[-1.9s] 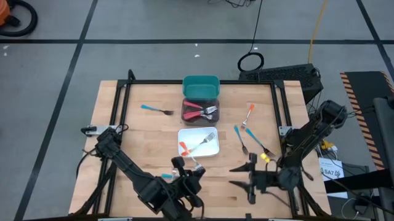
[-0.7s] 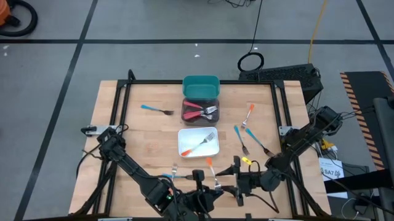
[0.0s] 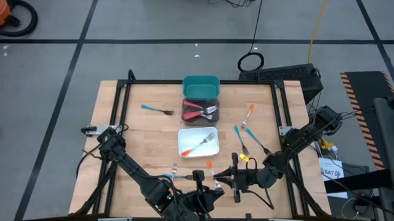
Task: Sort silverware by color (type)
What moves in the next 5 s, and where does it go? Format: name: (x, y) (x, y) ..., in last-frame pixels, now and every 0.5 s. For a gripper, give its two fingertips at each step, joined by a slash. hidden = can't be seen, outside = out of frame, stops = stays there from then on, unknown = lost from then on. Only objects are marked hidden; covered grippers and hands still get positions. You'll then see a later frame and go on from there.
orange-handled fork: (214, 176) (215, 179) (225, 184) (239, 186) (247, 189) (248, 189) (248, 189) (248, 188) (242, 183) (225, 169) (222, 153)
robot's left gripper: (224, 192)/(224, 192) (222, 188)/(223, 196) (209, 191)/(212, 203) (217, 178)/(220, 188) (228, 179)/(230, 189) (232, 178)/(234, 187) (234, 177)/(236, 186) (235, 182)/(235, 182) (228, 180)/(228, 180) (203, 162)/(203, 162) (200, 151)/(200, 151)
robot's right gripper: (213, 177)/(213, 176) (215, 179)/(215, 179) (225, 186)/(225, 186) (242, 189)/(242, 189) (249, 190)/(249, 190) (250, 191)/(250, 191) (251, 191)/(251, 191) (250, 190)/(250, 190) (243, 180)/(242, 175) (239, 160)/(240, 153) (242, 159)/(244, 152)

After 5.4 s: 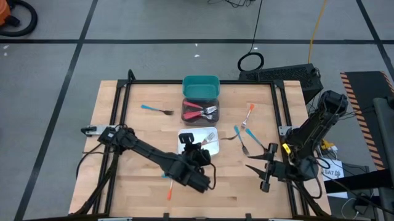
orange-handled fork: (219, 139) (198, 133) (192, 141) (195, 141) (197, 142) (199, 142) stops
robot's left gripper: (200, 143)/(200, 143) (183, 136)/(183, 136) (175, 149)/(175, 150) (176, 151)/(176, 151) (183, 148)/(183, 148) (182, 147)/(182, 147) (182, 146)/(183, 147) (183, 145)/(184, 148) (188, 144)/(189, 147) (193, 144)/(194, 147) (193, 143)/(194, 146)

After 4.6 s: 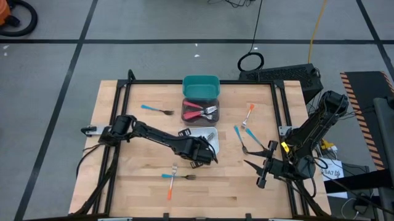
robot's left gripper: (192, 144)/(194, 147) (193, 143)/(194, 145) (194, 144)/(194, 144) (192, 144)/(192, 144) (191, 140)/(191, 141) (193, 139)/(194, 143) (192, 143)/(194, 149) (184, 166)/(185, 173) (180, 171)/(182, 177) (180, 175)/(184, 179) (178, 186)/(184, 189)
robot's right gripper: (245, 160)/(247, 153) (245, 160)/(247, 153) (245, 160)/(247, 153) (245, 160)/(247, 153) (245, 160)/(247, 153) (245, 160)/(247, 153) (245, 160)/(247, 153) (245, 160)/(247, 153) (245, 160)/(247, 153) (244, 165)/(246, 158) (247, 172)/(248, 164)

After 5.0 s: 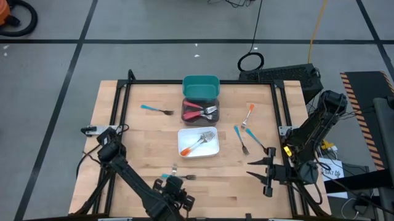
orange-handled fork: (172, 182) (172, 182) (172, 182) (172, 182) (172, 182) (174, 182) (176, 183) (193, 175) (197, 165) (201, 149) (195, 139)
robot's left gripper: (178, 186)/(184, 189) (173, 188)/(179, 191) (169, 186)/(174, 188) (169, 181)/(174, 183) (169, 179)/(174, 181) (173, 180)/(173, 180) (176, 182)/(176, 182) (192, 174)/(192, 174) (196, 165)/(196, 165) (200, 143)/(200, 144) (186, 126)/(186, 126)
robot's right gripper: (247, 172)/(248, 164) (248, 173)/(248, 166) (248, 173)/(248, 166) (248, 175)/(248, 167) (248, 175)/(248, 167) (248, 175)/(248, 167) (248, 174)/(249, 166) (244, 167)/(246, 160) (240, 158)/(242, 151) (242, 153)/(245, 146) (242, 151)/(245, 145)

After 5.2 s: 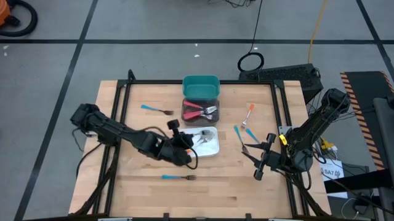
orange-handled fork: (193, 135) (196, 136) (200, 138) (201, 139) (198, 139) (195, 139) (196, 140) (196, 140) (197, 142) (198, 144) (199, 146)
robot's left gripper: (193, 133)/(193, 133) (204, 135)/(204, 135) (204, 136)/(204, 136) (203, 138)/(203, 138) (202, 138)/(202, 138) (195, 136)/(195, 136) (196, 138)/(196, 138) (196, 139)/(196, 139) (195, 138)/(196, 139) (197, 139)/(198, 141) (197, 141)/(198, 143)
robot's right gripper: (242, 152)/(245, 145) (241, 150)/(244, 143) (241, 149)/(244, 142) (240, 148)/(243, 141) (240, 148)/(243, 141) (240, 148)/(243, 141) (240, 148)/(243, 141) (240, 148)/(243, 141) (240, 148)/(243, 141) (236, 135)/(239, 130) (232, 119)/(234, 114)

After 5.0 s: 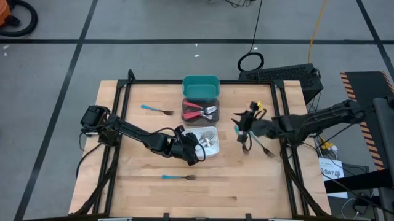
orange-handled fork: hidden hidden hidden hidden hidden hidden hidden hidden (235, 158) (232, 163) (231, 166)
robot's left gripper: (197, 141)/(198, 143) (197, 141)/(198, 143) (196, 141)/(197, 144) (196, 141)/(197, 144) (197, 141)/(197, 144) (199, 142)/(199, 144) (201, 140)/(202, 143) (203, 147)/(204, 150) (205, 149)/(208, 159) (208, 152)/(210, 163) (210, 156)/(212, 166)
robot's right gripper: (232, 119)/(234, 114) (245, 122)/(245, 118) (249, 122)/(247, 118) (248, 120)/(246, 116) (247, 121)/(247, 120) (245, 122)/(245, 122) (238, 131)/(238, 131) (234, 142)/(234, 142) (225, 153)/(225, 153) (222, 156)/(222, 156) (220, 162)/(220, 162)

